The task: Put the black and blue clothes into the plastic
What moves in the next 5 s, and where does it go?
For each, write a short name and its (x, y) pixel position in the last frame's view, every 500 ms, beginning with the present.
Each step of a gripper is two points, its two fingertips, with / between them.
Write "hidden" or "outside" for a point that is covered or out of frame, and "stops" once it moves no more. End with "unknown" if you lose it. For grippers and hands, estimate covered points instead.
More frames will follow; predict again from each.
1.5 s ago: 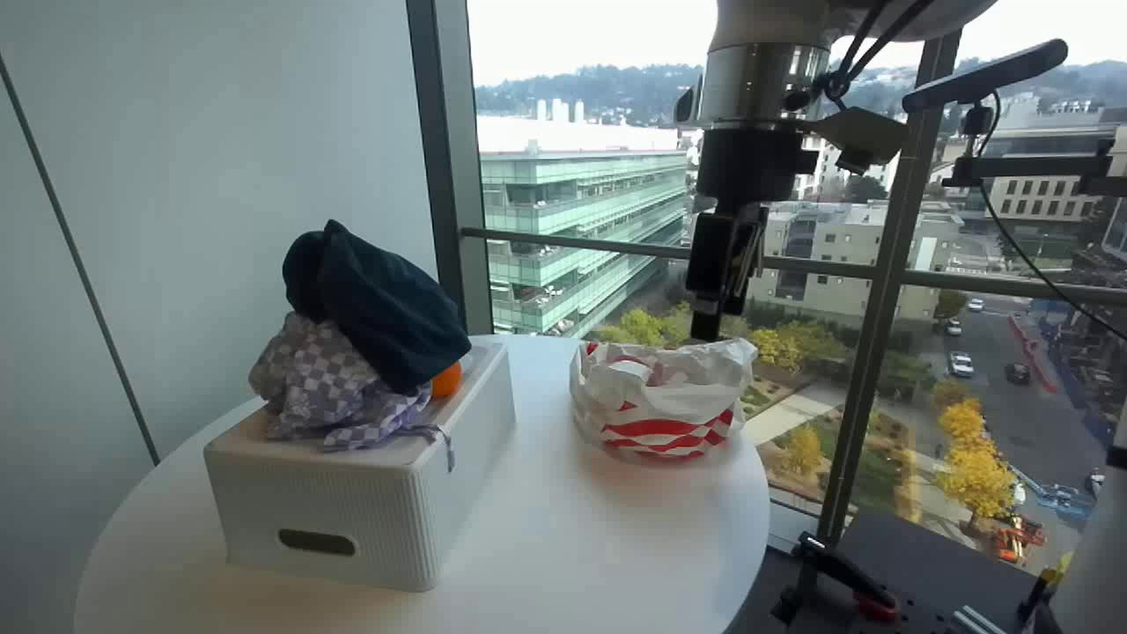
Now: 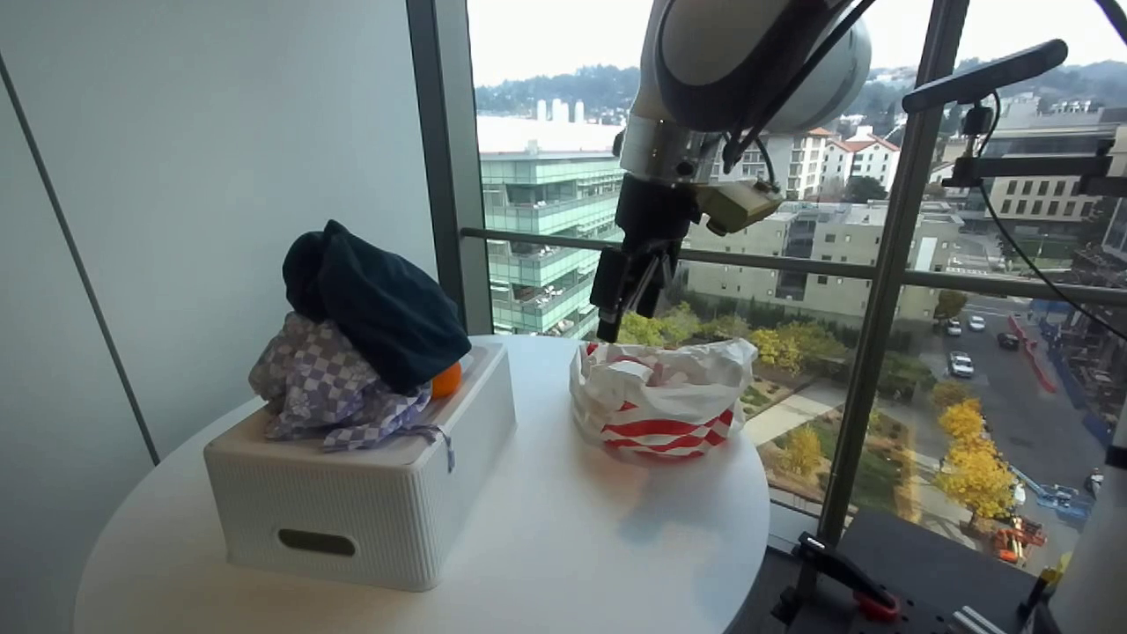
white and red plastic bag: (659, 400) (659, 400) (659, 400) (659, 400) (659, 400) (653, 404) (644, 416) (633, 436) (629, 454) (629, 462) (629, 464)
gripper: (643, 315)/(609, 338) (634, 321)/(602, 346) (648, 343)/(615, 365) (650, 373)/(612, 389) (634, 385)/(612, 392) (610, 388)/(608, 388) (598, 415)/(596, 417) (585, 432)/(583, 435) (607, 464)/(607, 467) (587, 462)/(587, 483) (553, 391)/(551, 422)

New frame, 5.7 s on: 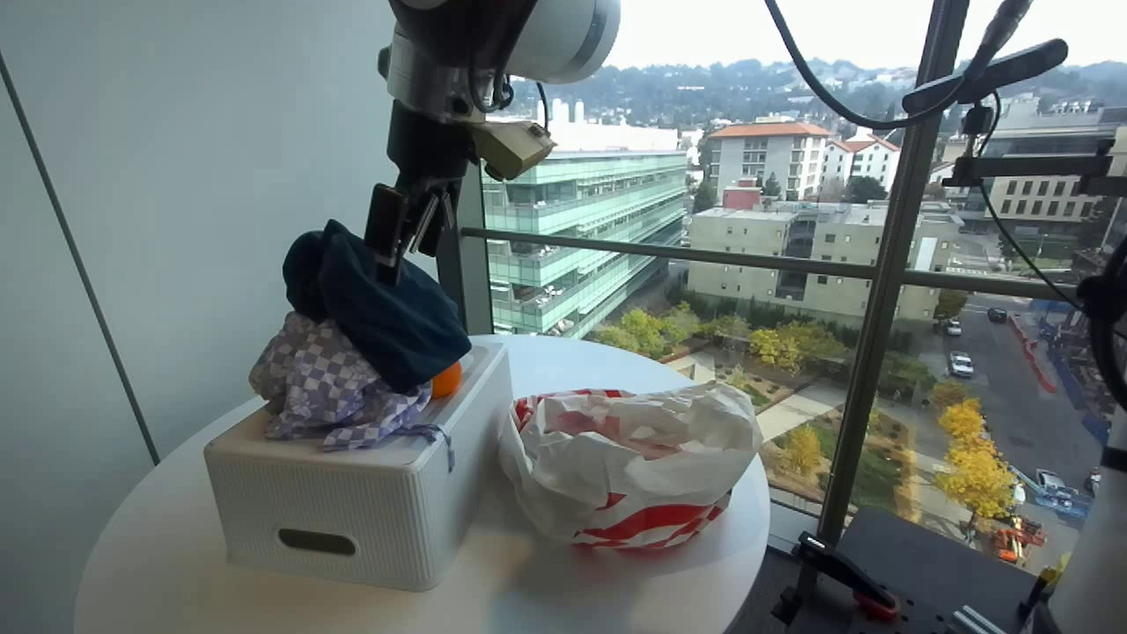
dark navy garment: (375, 305) (375, 305) (376, 305) (381, 310) (381, 313) (402, 281) (438, 228) (479, 189) (539, 209) (599, 229) (633, 265)
gripper: (424, 252)/(388, 280) (377, 206)/(330, 233) (366, 227)/(325, 257) (386, 258)/(357, 284) (369, 280)/(359, 286) (354, 255)/(350, 256) (370, 141)/(364, 140) (495, 80)/(490, 79) (585, 66)/(581, 64) (629, 85)/(625, 84) (640, 144)/(636, 143)

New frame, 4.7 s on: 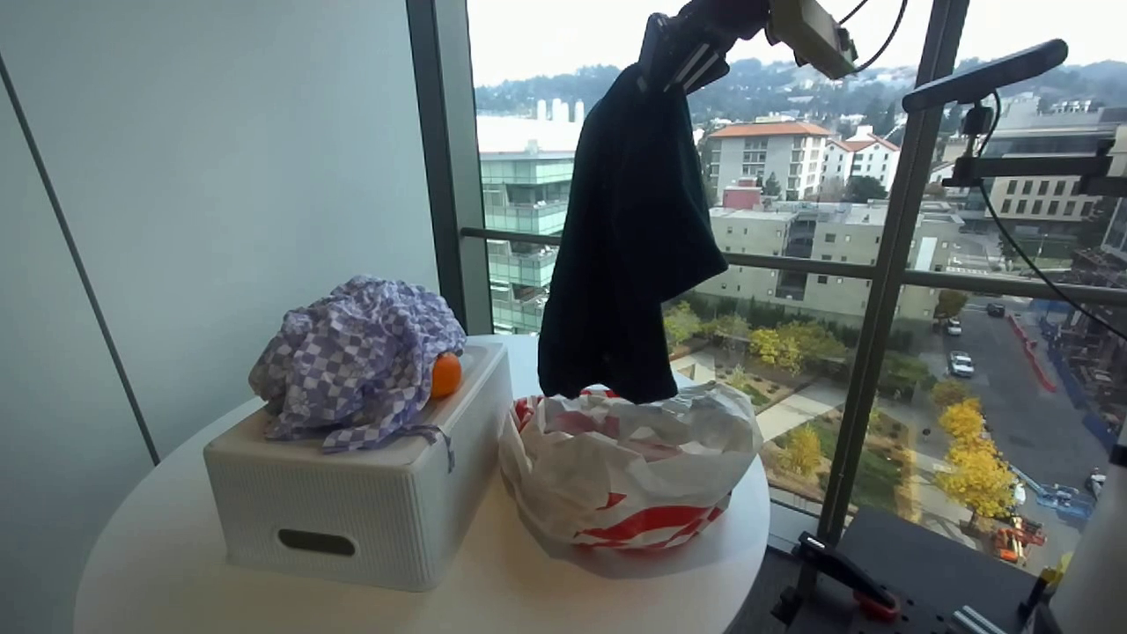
dark navy garment: (627, 238) (639, 288) (653, 317) (666, 340) (669, 368) (659, 391) (645, 383) (633, 368) (629, 365) (623, 377) (613, 407)
gripper: (635, 114)/(631, 113) (646, 165)/(642, 165) (670, 197)/(666, 197) (675, 236)/(671, 236) (661, 281)/(658, 281) (650, 327)/(646, 329) (635, 296)/(633, 299) (627, 266)/(625, 270) (626, 268)/(624, 272) (618, 292)/(617, 296) (609, 346)/(608, 350)

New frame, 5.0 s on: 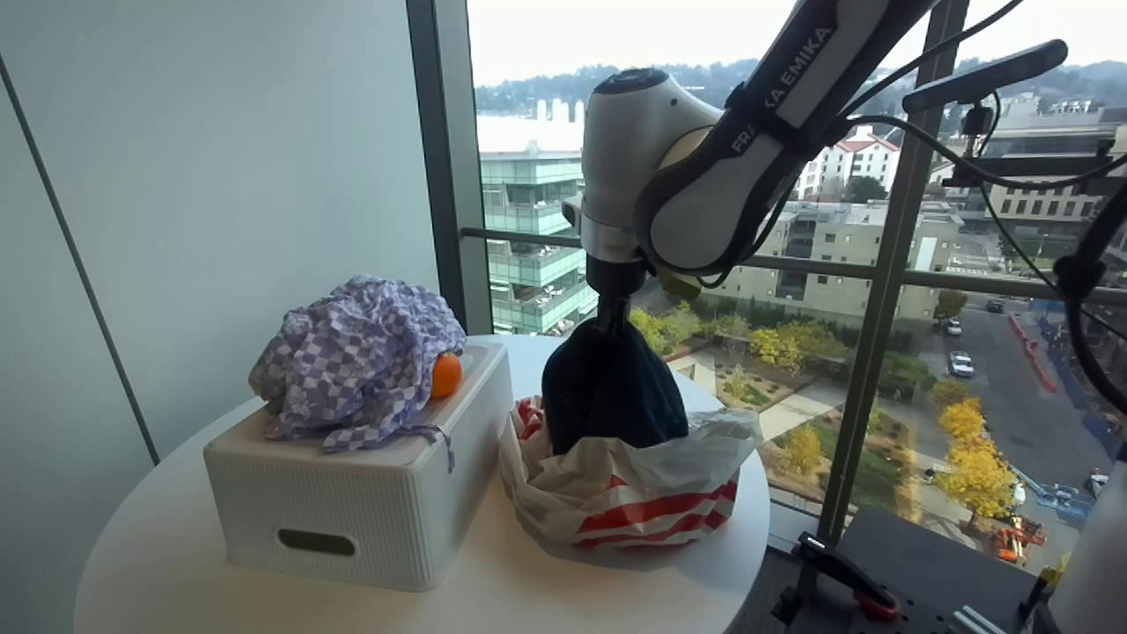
dark navy garment: (613, 407) (616, 424) (618, 437) (617, 453) (615, 462) (612, 458) stops
gripper: (609, 346)/(608, 350) (617, 393)/(617, 396) (616, 415)/(615, 418) (610, 477)/(608, 480) (605, 490)/(598, 498) (604, 407)/(583, 435) (558, 320)/(523, 354) (444, 262)/(398, 299) (398, 236)/(353, 272) (397, 278)/(355, 311) (407, 310)/(370, 340)

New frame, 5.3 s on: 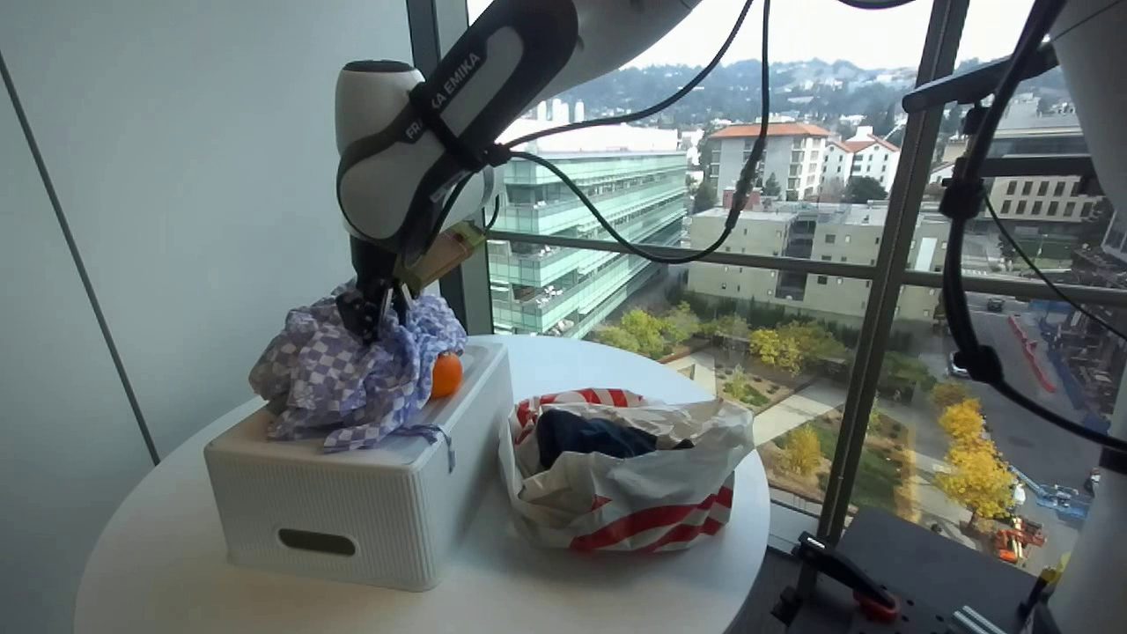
blue-purple checkered garment: (356, 366) (356, 367) (355, 363) (344, 294) (357, 177) (447, 135) (540, 175) (596, 239) (609, 304) (609, 363) (606, 403)
gripper: (398, 326)/(372, 346) (392, 349)/(388, 352) (377, 322)/(374, 323) (343, 205)/(340, 206) outside outside outside (615, 83)/(611, 83) (618, 166)/(615, 166) (617, 253)/(614, 254) (595, 326)/(592, 327)

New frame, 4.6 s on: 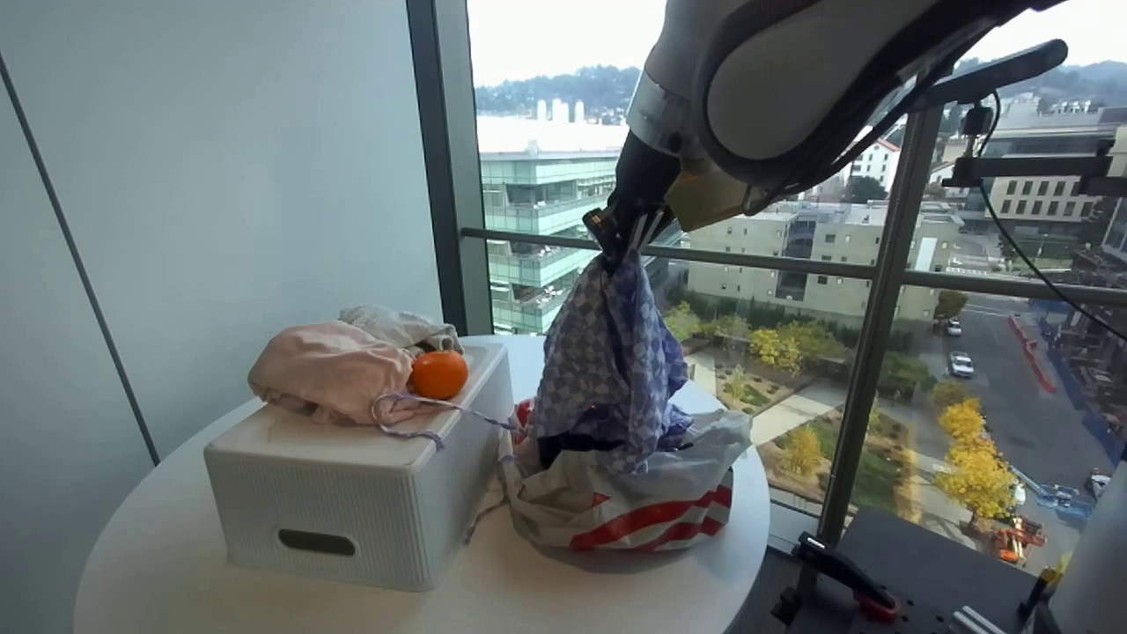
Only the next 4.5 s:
blue-purple checkered garment: (609, 375) (605, 410) (603, 439) (606, 445) (607, 443) (608, 440) (611, 439) (610, 437) (600, 434) (600, 433)
gripper: (611, 268)/(608, 269) (598, 339)/(595, 341) (617, 392)/(615, 394) (611, 430)/(609, 433) (602, 424)/(600, 426) (604, 451)/(602, 453) (622, 460)/(620, 461) (619, 452)/(605, 459) (606, 375)/(563, 393) (621, 321)/(571, 343)

